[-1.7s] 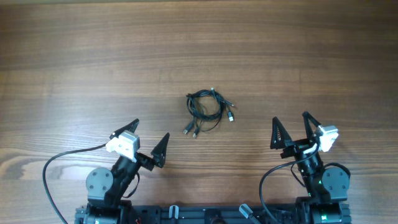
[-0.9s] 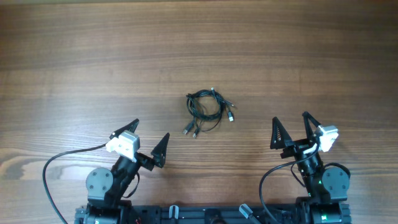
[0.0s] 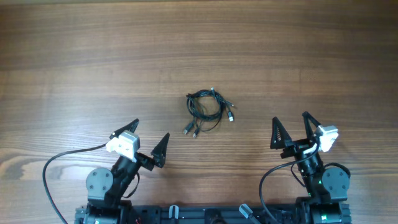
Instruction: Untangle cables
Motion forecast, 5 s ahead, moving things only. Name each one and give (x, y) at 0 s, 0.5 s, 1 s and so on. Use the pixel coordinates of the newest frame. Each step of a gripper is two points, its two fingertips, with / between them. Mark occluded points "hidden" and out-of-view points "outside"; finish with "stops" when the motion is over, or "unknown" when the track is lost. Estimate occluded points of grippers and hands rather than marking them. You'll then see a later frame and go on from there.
robot's left gripper: (139, 120)/(167, 133) (139, 120)/(167, 133) (139, 120)/(167, 133) (139, 120)/(167, 133) (139, 120)/(167, 133) (139, 120)/(167, 133) (139, 120)/(168, 133) (142, 121)/(170, 136) (144, 104)/(173, 121) (150, 71)/(178, 77) (174, 87)/(191, 83)
robot's right gripper: (275, 118)/(303, 113) (275, 118)/(303, 113) (275, 118)/(303, 113) (275, 118)/(303, 113) (275, 118)/(303, 113) (275, 118)/(303, 113) (275, 118)/(303, 113) (264, 126)/(287, 116) (258, 133)/(279, 116) (264, 104)/(289, 98) (263, 89)/(283, 92)

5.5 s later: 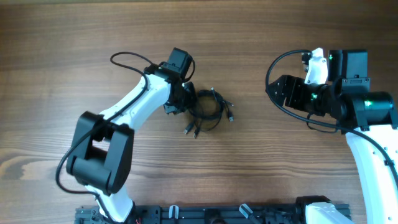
short thin black cable: (207, 109) (207, 108) (199, 101) (196, 96) (187, 96) (182, 100) (184, 100) (203, 101) (226, 103) stops
thick black USB cable: (206, 108) (206, 107) (199, 100) (194, 95) (184, 95) (180, 99) (182, 99) (202, 100) (226, 102) (232, 104) (232, 105)
long thin black cable: (207, 111) (207, 111) (198, 103) (192, 101) (184, 101) (180, 105) (182, 104) (202, 105) (226, 107) (233, 110) (234, 114)
robot's left gripper: (186, 108)/(194, 105) (189, 110)/(190, 109) (196, 90)/(196, 90) (194, 84)/(194, 84) (182, 87)/(182, 87) (178, 88)/(178, 88) (184, 88)/(184, 88) (164, 95)/(164, 95) (146, 92)/(146, 92) (167, 91)/(185, 96) (210, 94)/(222, 102)
robot's right gripper: (267, 89)/(288, 94) (267, 89)/(288, 95) (261, 87)/(277, 91) (225, 82)/(235, 81) (185, 90)/(194, 89) (178, 84)/(186, 85) (177, 95)/(185, 97) (205, 76)/(206, 77) (243, 85)/(243, 85) (231, 94)/(231, 94) (235, 91)/(235, 91)

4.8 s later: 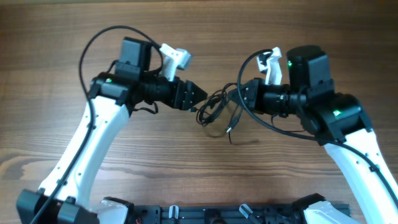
short thin black cable: (216, 106) (247, 101) (255, 88) (247, 89) (236, 100) (229, 124) (220, 96) (211, 103) (211, 97) (210, 103) (208, 110)
thick black USB cable: (220, 106) (249, 103) (256, 87) (256, 83) (251, 91) (240, 119) (229, 86) (218, 89) (215, 89) (211, 96) (208, 104)
long thin black cable: (223, 113) (251, 114) (254, 102) (257, 96) (257, 99) (250, 121) (233, 91) (221, 98) (219, 87) (218, 91) (216, 95)
robot's left gripper: (193, 89)/(207, 96) (231, 99)/(241, 108) (249, 96)/(258, 103) (253, 89)/(256, 90) (240, 115)/(240, 115) (241, 136)/(241, 136) (226, 97)/(226, 97) (225, 96)/(225, 96) (226, 89)/(226, 89) (214, 100)/(214, 100) (188, 113)/(197, 112)
robot's right gripper: (230, 94)/(230, 94) (244, 85)/(244, 85) (254, 69)/(254, 69) (253, 69)/(253, 70) (288, 59)/(289, 60) (278, 80)/(294, 89) (252, 85)/(262, 85) (220, 83)/(229, 82) (222, 74)/(230, 74) (252, 78)/(265, 85) (254, 83)/(268, 91)

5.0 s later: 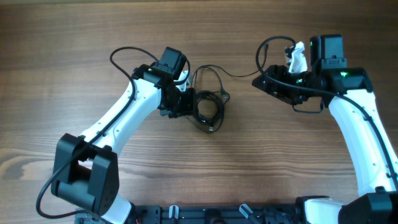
short thin black cable: (208, 110) (206, 110) (205, 112) (200, 106) (197, 94) (200, 90) (193, 87) (185, 92) (176, 103) (178, 114) (194, 125)
thick black USB cable: (208, 104) (208, 104) (206, 106) (203, 100) (200, 90) (200, 89) (193, 86) (185, 92) (177, 105) (180, 118) (195, 127)
long thin black cable: (216, 95) (216, 95) (215, 96) (211, 91) (204, 85) (204, 87) (202, 90) (197, 99) (190, 113) (191, 122) (202, 124)
robot's left gripper: (188, 113)/(197, 112) (191, 102)/(194, 102) (191, 113)/(194, 112) (188, 116)/(188, 116) (187, 79)/(187, 79) (191, 84)/(191, 84) (135, 69)/(135, 69) (99, 64)/(99, 64) (98, 73)/(98, 73) (162, 93)/(180, 93) (200, 102)/(213, 107)
robot's right gripper: (254, 83)/(268, 91) (254, 84)/(269, 91) (255, 88)/(270, 95) (252, 89)/(267, 94) (228, 85)/(240, 83) (206, 99)/(220, 103) (243, 93)/(246, 95) (273, 101)/(273, 102) (273, 89)/(273, 89) (277, 79)/(277, 79) (279, 85)/(279, 85)

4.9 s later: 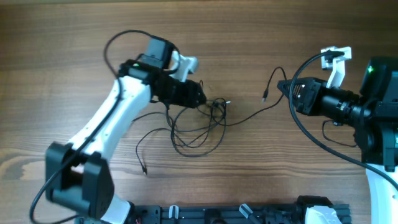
short thin black cable: (194, 124) (194, 125) (195, 125) (195, 106) (173, 99) (171, 93) (182, 86) (133, 80) (95, 75) (101, 80) (117, 84)
thick black USB cable: (195, 127) (196, 127) (196, 127) (197, 107) (185, 92) (185, 84) (193, 86) (198, 86) (231, 87) (271, 95) (277, 99)
long thin black cable: (202, 124) (203, 124) (204, 124) (205, 118) (178, 111) (170, 107) (182, 108) (196, 104) (227, 94) (247, 89) (248, 91)
robot's left gripper: (192, 98)/(206, 101) (214, 111)/(224, 119) (209, 119)/(210, 119) (206, 91)/(206, 91) (145, 77)/(145, 77) (182, 88)/(182, 88) (179, 72)/(179, 72) (100, 56)/(100, 56) (69, 68)/(69, 68) (78, 66)/(78, 66) (95, 35)/(95, 35)
robot's right gripper: (279, 84)/(279, 84) (278, 87)/(278, 87) (280, 89)/(280, 89) (281, 87)/(281, 87) (274, 84)/(287, 90) (219, 85)/(233, 75) (193, 84)/(202, 79) (254, 90)/(254, 90) (318, 92)/(318, 92) (355, 92)/(355, 93) (316, 88)/(316, 89)

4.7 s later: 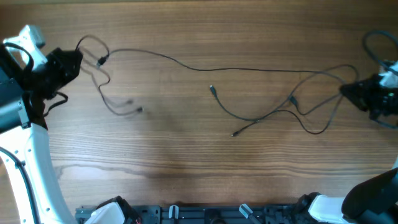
short thin black cable: (103, 82) (126, 85) (149, 89) (160, 90) (153, 89) (146, 88) (94, 97) (61, 104) (58, 104) (50, 100) (50, 100)
thick black USB cable: (287, 98) (271, 99) (254, 100) (243, 100) (240, 99) (238, 98) (239, 96) (241, 95) stops
long thin black cable: (255, 87) (243, 93) (230, 99) (224, 105) (228, 112) (231, 118) (235, 124) (236, 130) (233, 134) stops
robot's left gripper: (82, 54)/(82, 54) (109, 38)/(109, 38) (148, 58)/(148, 58) (153, 64)/(153, 64) (159, 82)/(159, 82) (127, 59)/(127, 59) (40, 45)/(40, 45) (24, 89)/(30, 57) (125, 77)/(150, 65) (193, 93)/(214, 89) (211, 96)/(221, 91)
robot's right gripper: (340, 88)/(341, 88) (300, 85)/(300, 85) (218, 90)/(235, 76) (185, 73)/(202, 47) (184, 69)/(194, 47) (217, 68)/(217, 68) (248, 80)/(248, 80) (242, 82)/(250, 82) (260, 66)/(287, 77) (273, 70)/(302, 81) (275, 71)/(304, 82)

